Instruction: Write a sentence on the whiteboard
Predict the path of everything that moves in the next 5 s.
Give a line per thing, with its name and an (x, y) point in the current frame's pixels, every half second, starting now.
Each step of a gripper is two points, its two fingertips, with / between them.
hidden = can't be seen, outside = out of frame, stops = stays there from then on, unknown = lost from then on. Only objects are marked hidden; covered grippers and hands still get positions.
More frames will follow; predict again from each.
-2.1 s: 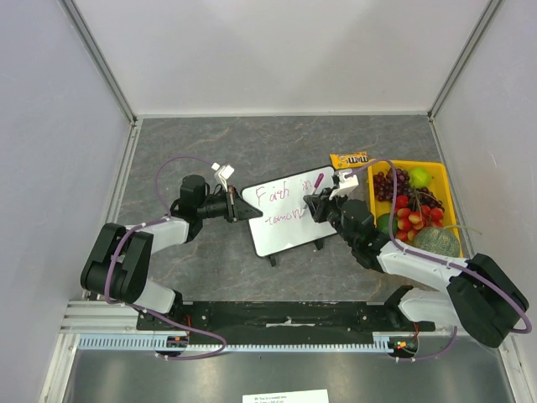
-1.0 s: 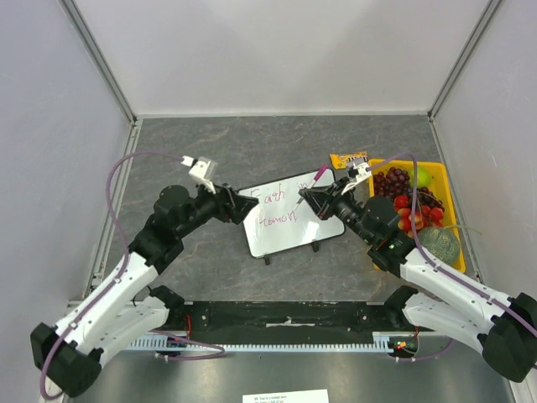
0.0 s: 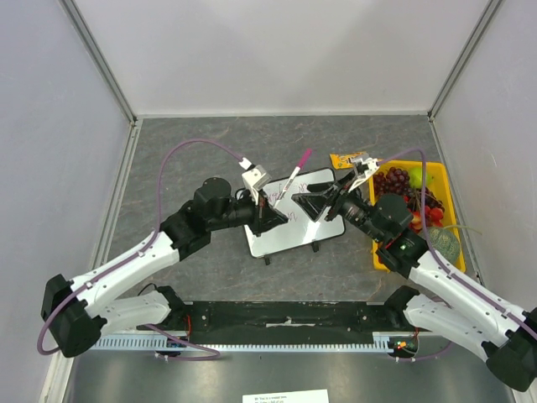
white marker with magenta cap: (293, 178) (290, 189) (294, 198) (298, 199) (316, 192) (328, 190) (324, 197) (321, 200) (316, 201) stops
robot's left gripper: (287, 218)/(287, 218) (282, 230)/(282, 230) (283, 239)/(283, 239) (283, 242)/(283, 242) (257, 225)/(269, 234) (234, 225)/(246, 224) (251, 218)/(253, 218) stops
robot's right gripper: (293, 196)/(307, 186) (288, 206)/(297, 186) (284, 212)/(283, 200) (280, 212)/(280, 211) (297, 195)/(297, 195) (318, 195)/(319, 195) (321, 198)/(321, 198) (312, 202)/(313, 202) (307, 203)/(308, 203) stops

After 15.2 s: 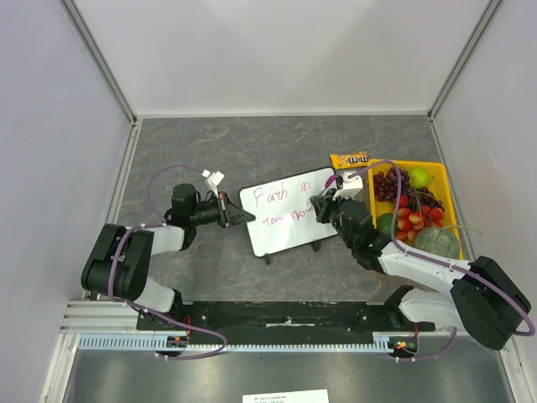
white marker with magenta cap: (321, 193) (320, 196) (321, 193) (323, 193) (323, 193) (323, 193) (324, 192) (324, 189) (330, 184) (334, 182) (330, 185)
robot's right gripper: (315, 197)/(315, 197) (314, 200)/(315, 200) (316, 196)/(316, 196) (316, 196)/(317, 196) (317, 198)/(318, 198) (317, 198)/(318, 198) (320, 197)/(320, 197) (319, 193)/(319, 193) (324, 186)/(325, 186) (328, 187)/(328, 187) (323, 190)/(323, 190)

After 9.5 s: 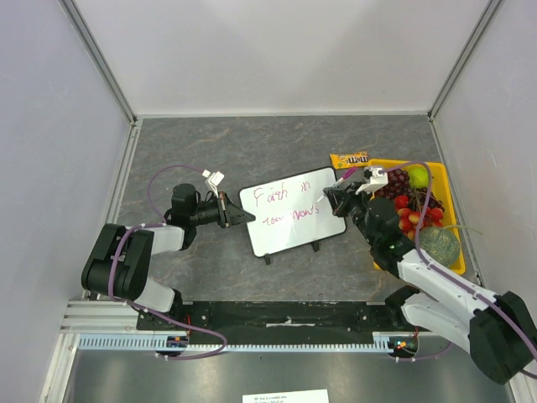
white marker with magenta cap: (336, 185) (336, 186) (332, 192) (327, 194) (327, 193) (327, 188) (321, 191) (316, 195) (317, 201) stops
robot's left gripper: (253, 217)/(253, 217) (247, 218)/(252, 219) (235, 214)/(245, 216) (266, 207)/(276, 215) (303, 206)/(312, 215) (312, 214)/(312, 214) (302, 213)/(302, 213) (295, 222)/(295, 222) (294, 226)/(294, 226) (292, 219)/(296, 231) (243, 216)/(254, 218)
robot's right gripper: (328, 189)/(328, 189) (328, 190)/(328, 190) (322, 197)/(322, 197) (315, 201)/(315, 201) (314, 200)/(314, 200) (313, 199)/(314, 199) (306, 192)/(321, 181) (303, 206)/(305, 189) (303, 211)/(303, 204) (303, 209)/(303, 207) (310, 202)/(312, 201)

